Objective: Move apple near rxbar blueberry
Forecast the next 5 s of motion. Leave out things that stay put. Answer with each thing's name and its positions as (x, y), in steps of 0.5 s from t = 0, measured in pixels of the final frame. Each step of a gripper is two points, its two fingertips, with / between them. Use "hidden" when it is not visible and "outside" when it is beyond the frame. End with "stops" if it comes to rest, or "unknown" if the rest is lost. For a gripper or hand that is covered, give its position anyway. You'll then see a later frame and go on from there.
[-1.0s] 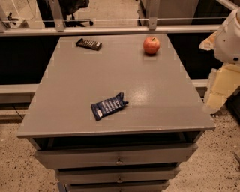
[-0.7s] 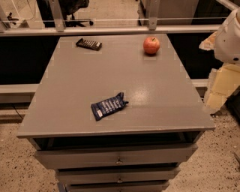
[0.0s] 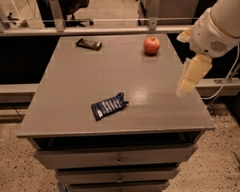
red apple: (151, 45) (151, 45) (151, 45) (151, 45) (151, 45) (151, 45) (151, 45) (148, 45) (146, 47) (142, 60) (138, 75)
robot gripper with yellow fingers: (180, 94)/(179, 38) (158, 72)/(166, 26) (148, 60)/(163, 23) (146, 59)/(160, 28) (145, 57)/(157, 33) (144, 54)/(153, 37) (143, 50)/(149, 40) (142, 49)/(147, 39) (141, 51)/(145, 40) (139, 67)/(140, 53) (137, 83)/(135, 66)

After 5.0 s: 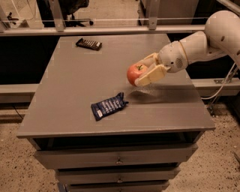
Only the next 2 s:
red apple: (138, 75) (134, 84) (132, 90) (133, 92) (134, 92)
robot gripper with yellow fingers: (137, 83)/(135, 66) (134, 93)/(131, 73) (133, 100)/(128, 79) (135, 105)/(129, 80) (139, 110)/(130, 77)

